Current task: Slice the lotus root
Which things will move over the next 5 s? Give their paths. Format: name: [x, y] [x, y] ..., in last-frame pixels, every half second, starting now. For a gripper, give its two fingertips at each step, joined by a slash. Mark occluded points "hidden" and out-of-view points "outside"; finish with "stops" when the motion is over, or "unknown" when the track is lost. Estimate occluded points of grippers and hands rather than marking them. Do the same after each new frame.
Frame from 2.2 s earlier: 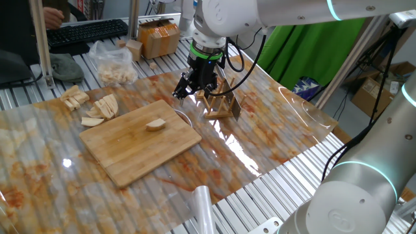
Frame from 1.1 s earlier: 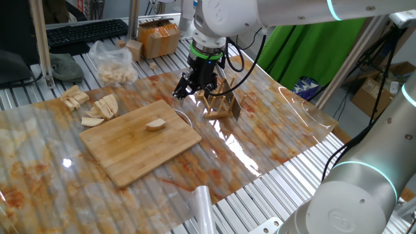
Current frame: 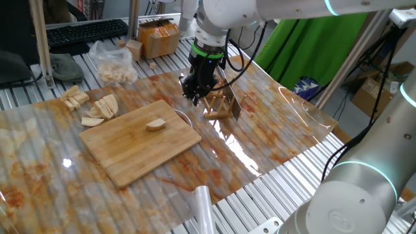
gripper: [187, 105]/[197, 104] [194, 99]/[194, 99] [200, 90]/[200, 90] [207, 84]/[213, 83] [212, 79]/[221, 78] [216, 76]/[225, 75] [217, 75]/[226, 74] [218, 75]/[227, 74] [220, 75]/[224, 74] [220, 74]/[224, 74] [219, 75]/[228, 74]

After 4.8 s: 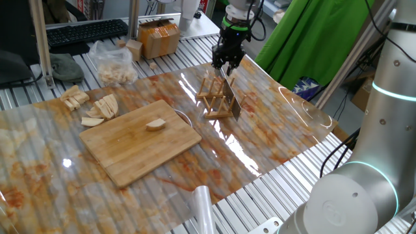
gripper: [218, 75]/[226, 74] [225, 74]/[236, 74] [225, 77]/[237, 76] [226, 82]/[235, 82] [224, 88]/[233, 88] [223, 91]/[232, 91] [223, 95]/[231, 94] stops

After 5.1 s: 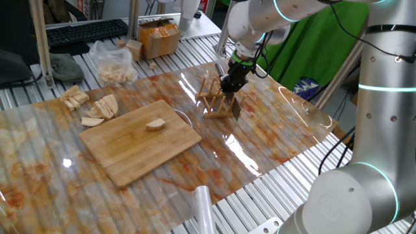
steel cleaver: [229, 96] [230, 95] [231, 94] [233, 87] [235, 76] [228, 76] [213, 82] [205, 90] [202, 94] stops
gripper: [224, 96]/[229, 96] [226, 96]/[226, 96] [226, 92]/[227, 92] [229, 83]/[230, 83] [229, 76]/[229, 76] [219, 75]/[219, 75] [206, 84]/[206, 84] [199, 92]/[199, 92] [195, 96]/[196, 96] stops

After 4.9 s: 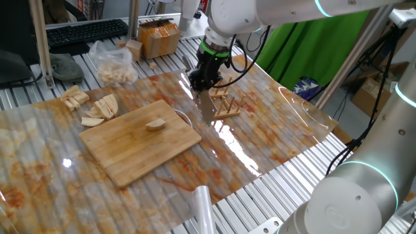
steel cleaver: [202, 97] [201, 96] [189, 102] [177, 108] [174, 110] [164, 109] [162, 107] [162, 107] [164, 109] [166, 112] [167, 112]
gripper: [195, 96]/[196, 96] [195, 96]/[195, 96] [190, 97]/[190, 97] [174, 106]/[174, 106] [167, 110]/[167, 110] [159, 109]/[160, 109] [158, 108]/[158, 108] [157, 108]/[157, 107] [158, 108]/[158, 108] [160, 113]/[160, 113] [159, 112]/[160, 112]

